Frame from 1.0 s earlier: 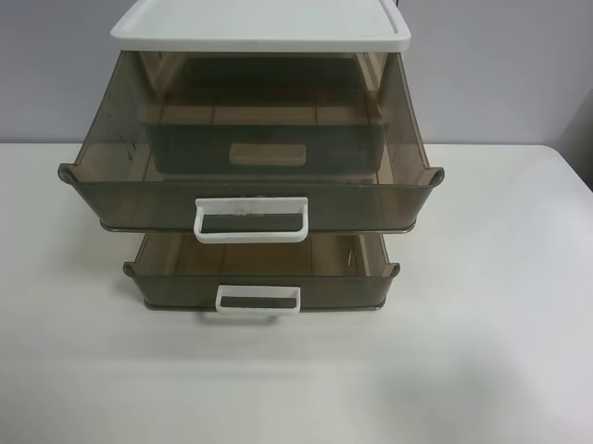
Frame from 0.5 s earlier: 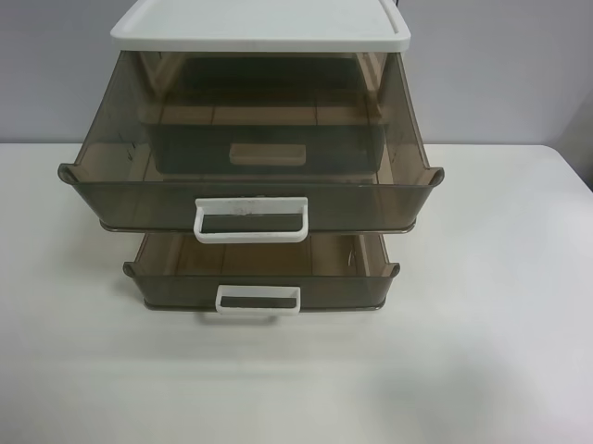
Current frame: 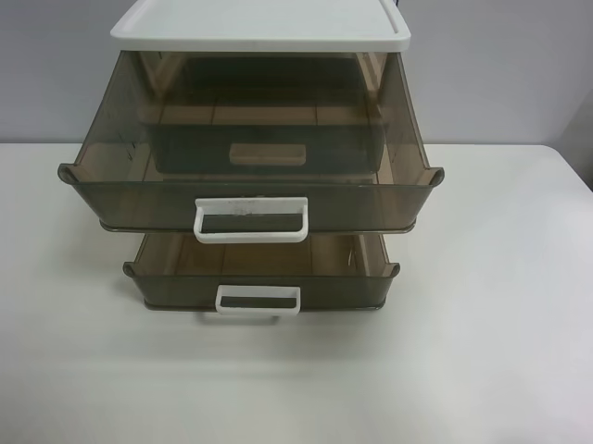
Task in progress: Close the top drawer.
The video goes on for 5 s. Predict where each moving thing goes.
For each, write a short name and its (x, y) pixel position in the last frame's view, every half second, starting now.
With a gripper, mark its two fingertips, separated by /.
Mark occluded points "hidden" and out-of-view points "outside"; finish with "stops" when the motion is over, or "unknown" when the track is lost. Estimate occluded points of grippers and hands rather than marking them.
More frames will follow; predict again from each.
translucent brown drawer with white handle: (252, 148) (252, 148) (252, 148) (252, 148) (253, 143) (255, 123) (257, 104) (260, 92) (262, 83) stops
black robot gripper: outside (326, 217)/(344, 239) (208, 413)/(242, 425) (187, 438)/(209, 439) (196, 399)/(215, 405) (204, 339)/(221, 344) (212, 279)/(227, 284) (222, 219)/(234, 226) (201, 180)/(213, 188) (215, 175)/(227, 183) (303, 149)/(316, 161)

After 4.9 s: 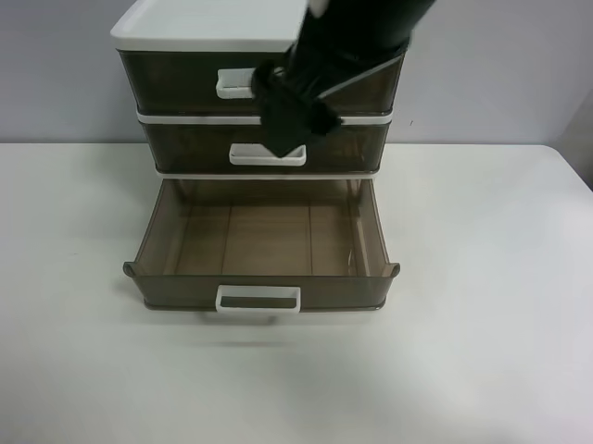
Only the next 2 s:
black robot gripper: (269, 146)/(281, 155) (406, 157)/(423, 177) outside outside outside

